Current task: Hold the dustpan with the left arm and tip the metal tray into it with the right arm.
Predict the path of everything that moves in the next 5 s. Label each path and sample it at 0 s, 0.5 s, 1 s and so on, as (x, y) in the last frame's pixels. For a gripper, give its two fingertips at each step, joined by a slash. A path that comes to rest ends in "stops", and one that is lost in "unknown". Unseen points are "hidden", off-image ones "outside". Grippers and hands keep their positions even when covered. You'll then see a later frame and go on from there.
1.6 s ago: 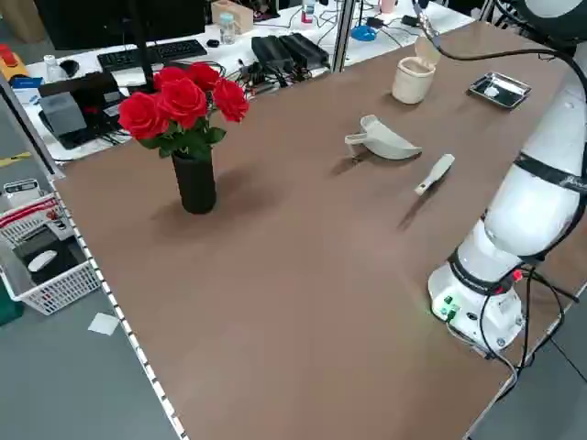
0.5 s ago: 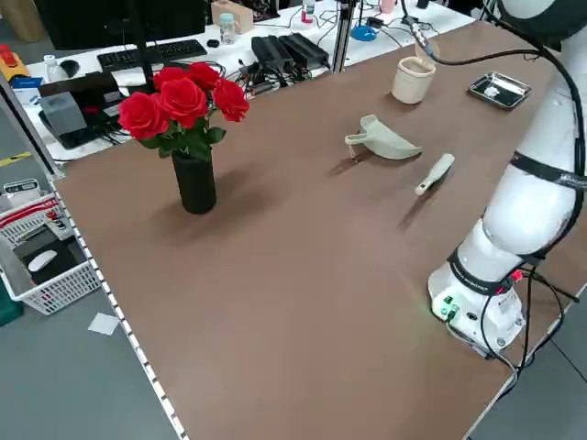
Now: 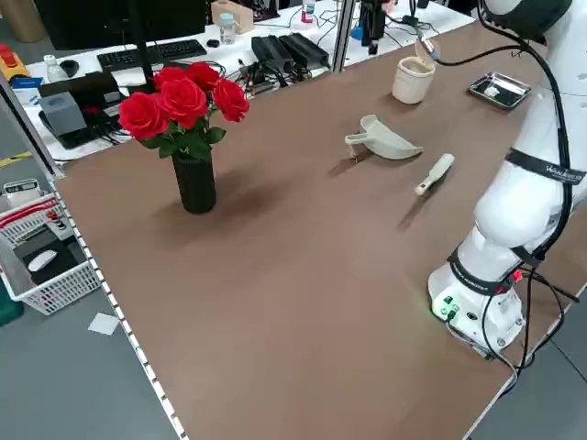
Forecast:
pale green dustpan: (385, 140) (385, 140) (385, 140) (385, 140) (385, 140) (385, 140) (385, 140) (385, 140) (389, 136) (401, 127) (414, 117)
metal tray: (500, 90) (500, 90) (500, 90) (500, 90) (499, 90) (498, 89) (499, 84) (503, 73) (508, 61) (508, 54) (509, 47)
small white scrap: (492, 92) (492, 92) (492, 92) (492, 92) (492, 92) (492, 91) (492, 88) (495, 77) (499, 67) hidden hidden
robot's left gripper: (366, 46)/(373, 55) (360, 68)/(378, 81) (358, 106)/(377, 120) (354, 118)/(372, 133) (350, 130)/(366, 145) (346, 138)/(360, 152) (345, 135)/(359, 148) (346, 134)/(357, 145) (351, 136)/(357, 142) (350, 126)/(356, 132) (381, 112)/(386, 118)
robot's right gripper: (529, 35)/(520, 39) (516, 55)/(508, 59) (510, 71)/(502, 75) (509, 77)/(504, 80) (506, 81)/(504, 82) (506, 81)/(505, 82) (509, 77)/(509, 77) (516, 56)/(515, 56) (521, 43)/(520, 43) (529, 32)/(528, 32) (532, 22)/(532, 22)

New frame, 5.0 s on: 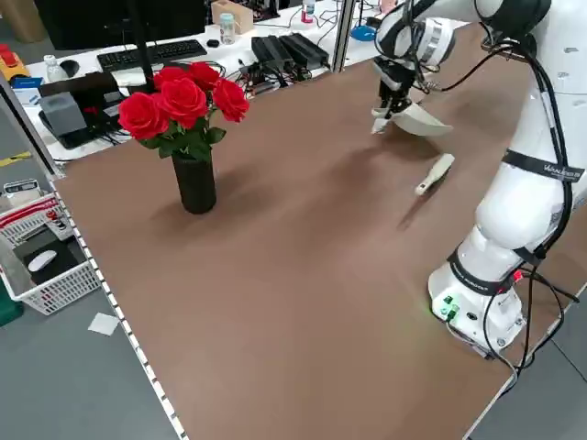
pale green dustpan: (414, 117) (430, 104) (441, 96) (447, 96) (452, 96) (455, 96) (456, 96) (454, 97) (449, 98) (431, 100) (412, 102)
metal tray: (509, 47) (502, 53) (497, 59) (493, 64) (490, 70) (489, 67) (488, 63) (487, 61) (485, 56) (481, 46) (478, 35)
robot's left gripper: (381, 112)/(386, 118) (407, 105)/(413, 110) (409, 98)/(416, 103) (418, 98)/(424, 103) (420, 99)/(427, 104) (423, 99)/(429, 104) (424, 99)/(430, 104) (423, 99)/(430, 104) (418, 100)/(425, 105) (400, 100)/(407, 104) (378, 97)/(384, 102)
robot's right gripper: (532, 22)/(532, 22) (532, 21)/(532, 21) (530, 23)/(529, 24) (523, 20)/(523, 21) (511, 22)/(510, 23) (502, 12)/(501, 13) (506, 2)/(505, 3) outside outside outside outside

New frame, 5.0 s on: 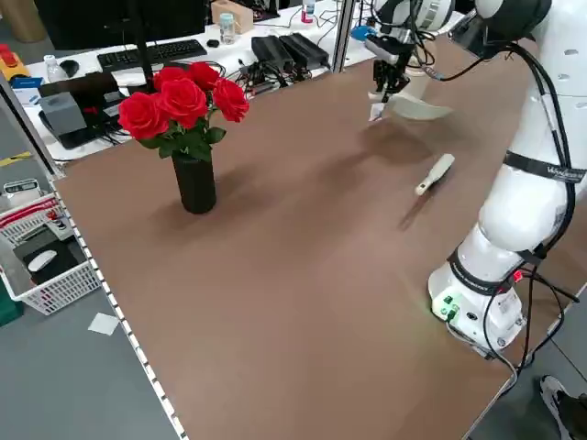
pale green dustpan: (412, 102) (393, 79) (379, 59) (381, 52) (383, 45) (385, 39) (387, 36) (388, 34) (390, 33) stops
metal tray: (478, 35) hidden hidden hidden hidden (496, 86) (496, 88) stops
robot's left gripper: (378, 97)/(384, 102) (359, 79)/(366, 84) (346, 48)/(352, 55) (355, 36)/(360, 44) (357, 23)/(362, 31) (369, 18)/(372, 28) (376, 13)/(378, 23) (379, 10)/(381, 20) (384, 4)/(385, 14) stops
robot's right gripper: outside outside (527, 23)/(527, 23) (521, 51)/(521, 51) (513, 70)/(513, 70) (512, 74)/(511, 74) (511, 77)/(510, 77) (512, 75)/(510, 75) (521, 51)/(516, 49) (529, 13)/(523, 15) outside

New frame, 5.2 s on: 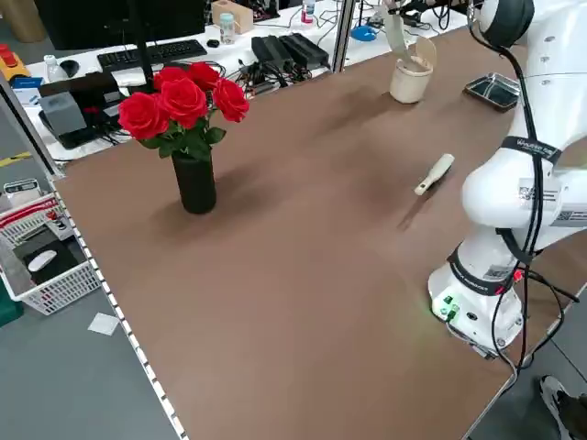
pale green dustpan: (395, 31) (396, 31) (397, 32) (398, 32) (397, 31) (397, 30) (399, 29) (401, 29) (402, 30) (404, 27) (405, 22)
robot's left gripper: (390, 2)/(390, 12) (392, 3)/(391, 13) (394, 1)/(393, 11) outside/(394, 8) outside/(394, 8) outside/(392, 6) outside/(395, 2) outside/(398, 3) outside/(400, 5) outside/(398, 8) outside/(403, 1)

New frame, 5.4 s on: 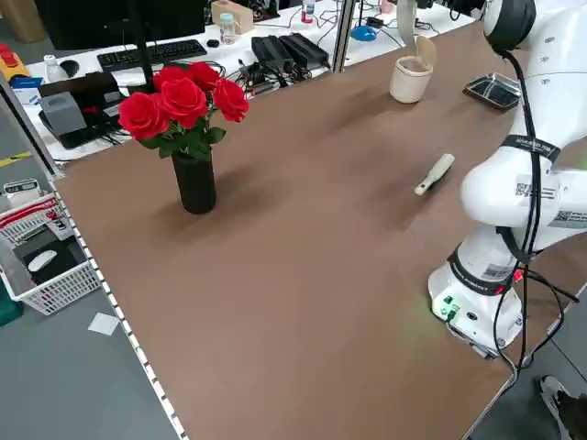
pale green dustpan: (406, 18) (402, 36) (397, 53) (393, 71) (394, 93) (395, 116) (396, 138) (395, 143) (394, 147) stops
robot's left gripper: outside outside (376, 1)/(379, 11) (368, 56)/(373, 65) (372, 96)/(379, 101) (362, 114)/(369, 119) (364, 138)/(370, 143) (365, 141)/(371, 147) (363, 144)/(370, 150) (353, 130)/(371, 146) (349, 96)/(368, 113)

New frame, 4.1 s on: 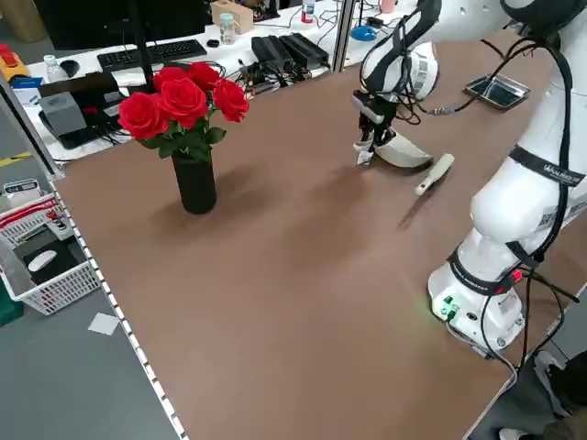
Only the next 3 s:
robot's left gripper: (362, 144)/(371, 152) (349, 125)/(368, 142) (349, 85)/(369, 101) (348, 54)/(361, 68) (355, 34)/(355, 47) (373, 6)/(355, 14) outside

